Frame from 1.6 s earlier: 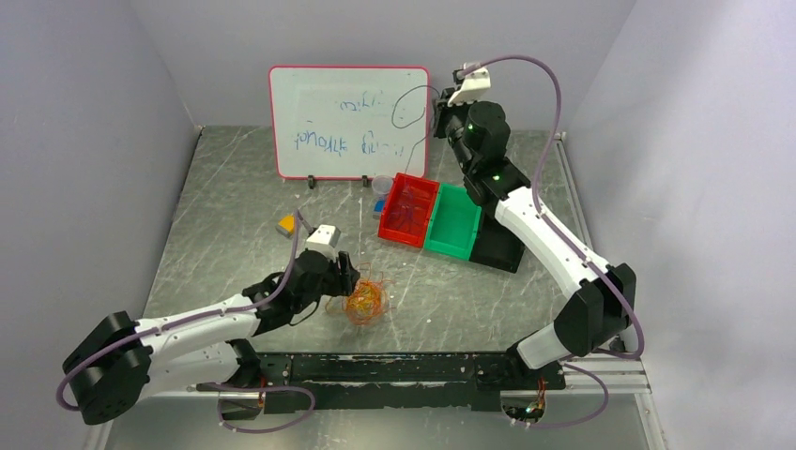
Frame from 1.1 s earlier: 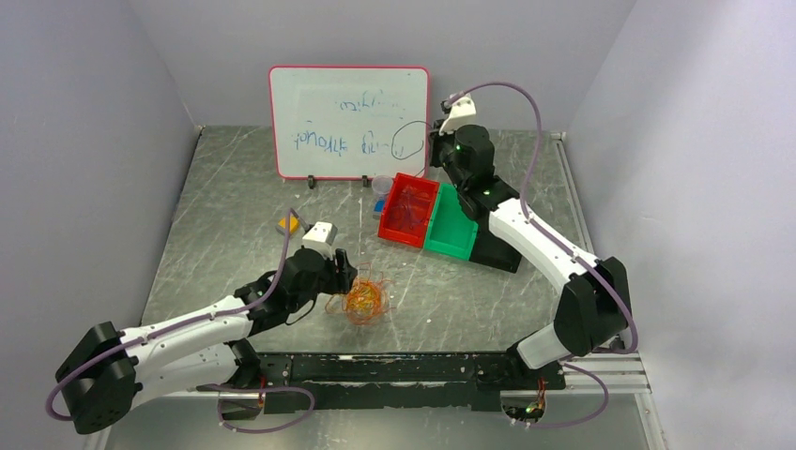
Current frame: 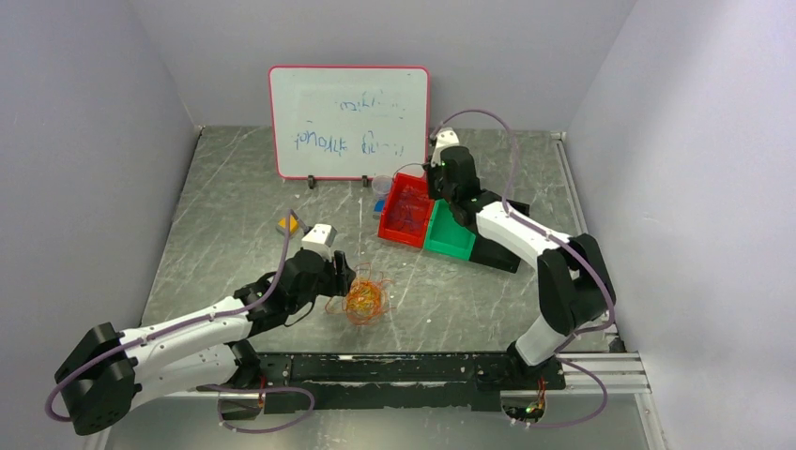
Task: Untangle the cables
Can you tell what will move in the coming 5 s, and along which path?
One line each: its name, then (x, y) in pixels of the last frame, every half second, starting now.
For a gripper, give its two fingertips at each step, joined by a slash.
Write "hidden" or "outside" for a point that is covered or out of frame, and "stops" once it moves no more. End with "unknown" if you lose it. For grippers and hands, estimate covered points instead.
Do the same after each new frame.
robot's right gripper: (429, 179)/(429, 179) (422, 195)/(429, 193) (411, 192)/(423, 187) (409, 213)/(420, 209) (413, 202)/(413, 202) (410, 199)/(411, 198) (409, 177)/(421, 173) (412, 174)/(424, 169) (410, 180)/(420, 176) (411, 181)/(414, 180) (413, 187)/(417, 186)

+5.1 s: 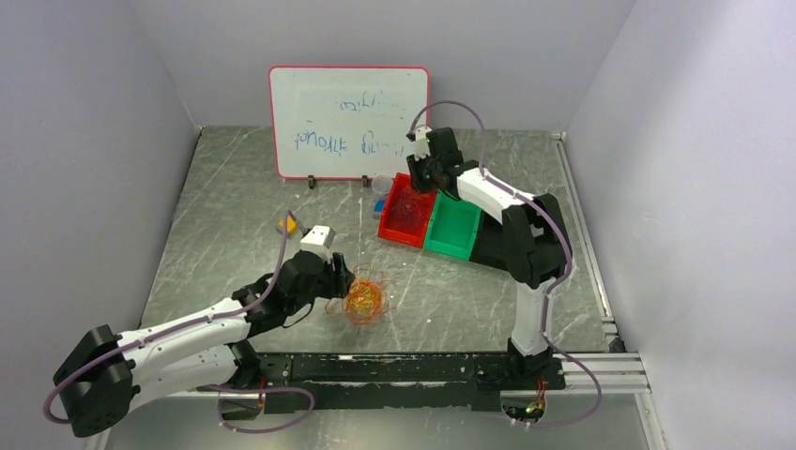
robot's left gripper: (337, 273)/(354, 276) (336, 267)/(355, 270) (340, 268)/(358, 271) (339, 261)/(358, 265) (335, 261)/(354, 268) (334, 274)/(352, 279) (338, 276)/(356, 281) (336, 276)/(359, 282) (336, 276)/(359, 280) (338, 284)/(358, 287) (339, 294)/(358, 297)
robot's right gripper: (412, 186)/(417, 184) (409, 165)/(423, 164) (419, 165)/(435, 165) (433, 163)/(451, 163) (414, 200)/(431, 197) (415, 205)/(420, 203) (413, 197)/(413, 197) (410, 200)/(414, 198) (413, 177)/(428, 171) (417, 219)/(430, 213) (386, 272)/(399, 264)

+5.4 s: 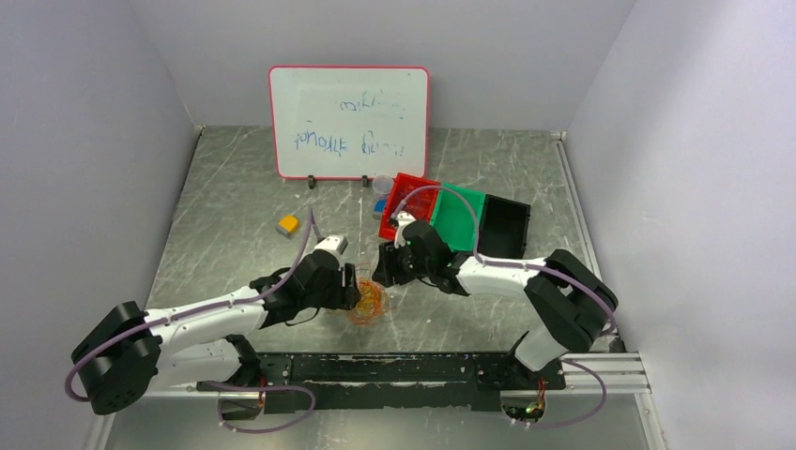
orange cable: (364, 300) (367, 293) (369, 287) (372, 281) (381, 267) (382, 256) (375, 243) (354, 241) (348, 251) (356, 257) (362, 253)
robot's left gripper: (340, 293)/(360, 296) (341, 293)/(361, 297) (345, 295)/(359, 297) (347, 293)/(360, 294) (342, 289)/(357, 290) (328, 280)/(345, 281) (330, 256)/(330, 256) (344, 220)/(344, 220) (349, 221)/(349, 221) (356, 224)/(356, 224) (358, 214)/(358, 214)
robot's right gripper: (373, 277)/(385, 272) (378, 273)/(380, 273) (381, 250)/(381, 250) (401, 199)/(401, 199) (433, 172)/(433, 172) (452, 157)/(452, 157) (467, 156)/(467, 156) (435, 193)/(453, 190) (398, 214)/(418, 200) (362, 233)/(378, 216) (362, 236)/(369, 226)

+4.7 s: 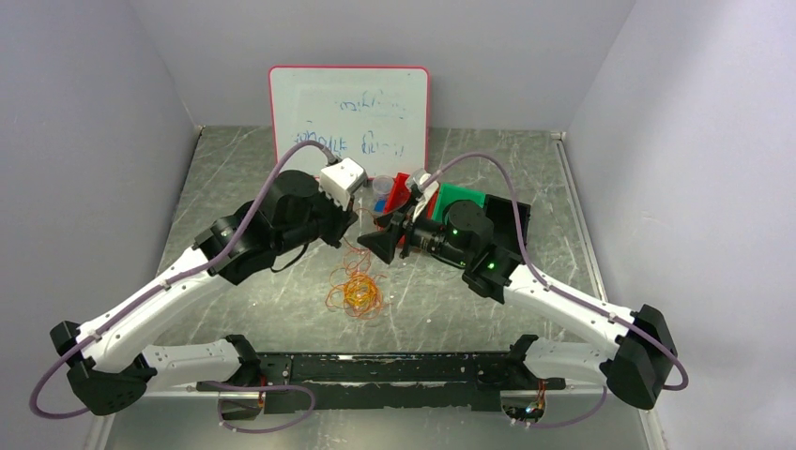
orange cable: (357, 259) (366, 248) (393, 210) (418, 181) (441, 170) (465, 181) (464, 188) (462, 197) (459, 209) (456, 217) (454, 223)
robot's left gripper: (358, 217)/(358, 217) (356, 211)/(358, 213) (345, 218)/(368, 239) (339, 248)/(364, 261) (341, 266)/(365, 275) (342, 269)/(366, 277) (342, 273)/(365, 281) (344, 275)/(367, 281) (345, 274)/(367, 280) (348, 275)/(369, 281) (357, 252)/(381, 260)
robot's right gripper: (358, 237)/(373, 220) (369, 225)/(369, 225) (397, 184)/(397, 184) (430, 134)/(430, 134) (453, 132)/(453, 132) (472, 153)/(472, 153) (470, 163)/(470, 163) (474, 159)/(474, 159) (468, 180)/(468, 180) (462, 191)/(462, 191) (457, 207)/(457, 207)

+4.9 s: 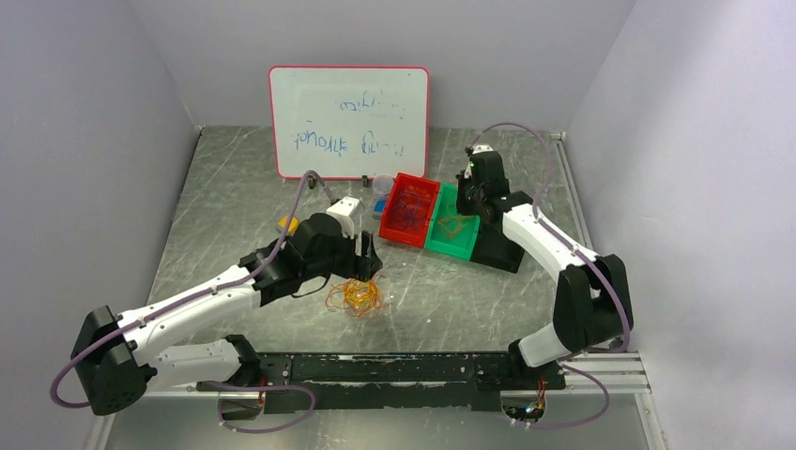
robot's left gripper: (357, 256)/(381, 264) (347, 243)/(371, 251) (339, 239)/(363, 247) (341, 243)/(364, 252) (339, 259)/(361, 264) (341, 277)/(363, 282) (353, 290)/(360, 292) (352, 283)/(352, 283) (343, 283)/(343, 283) stops
robot's right gripper: (459, 203)/(459, 203) (451, 220)/(451, 220) (445, 209)/(454, 209) (450, 194)/(464, 194) (445, 186)/(459, 184) (420, 224)/(433, 220) (417, 228)/(430, 224) (415, 232)/(428, 228) (384, 258)/(394, 254) (365, 267)/(379, 265) (364, 268)/(379, 270)

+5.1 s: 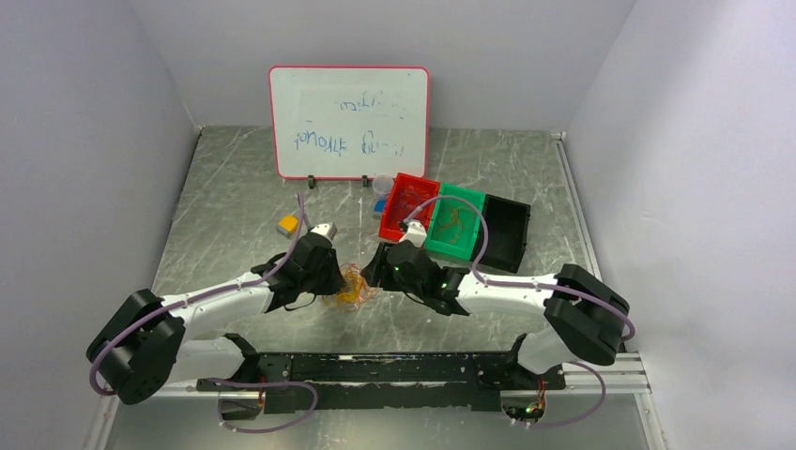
orange cable: (354, 286) (353, 285) (352, 283) (355, 282) (358, 273) (364, 252) (393, 219) (408, 209) (443, 195) (478, 181) (497, 169)
robot's right gripper: (363, 271)/(378, 273) (356, 279)/(370, 280) (358, 277)/(362, 277) (368, 271)/(368, 271) (367, 244)/(367, 244) (374, 217)/(375, 217) (401, 176)/(401, 176) (427, 160)/(427, 160) (469, 128)/(470, 128) (499, 104)/(499, 104) (513, 96)/(513, 96)

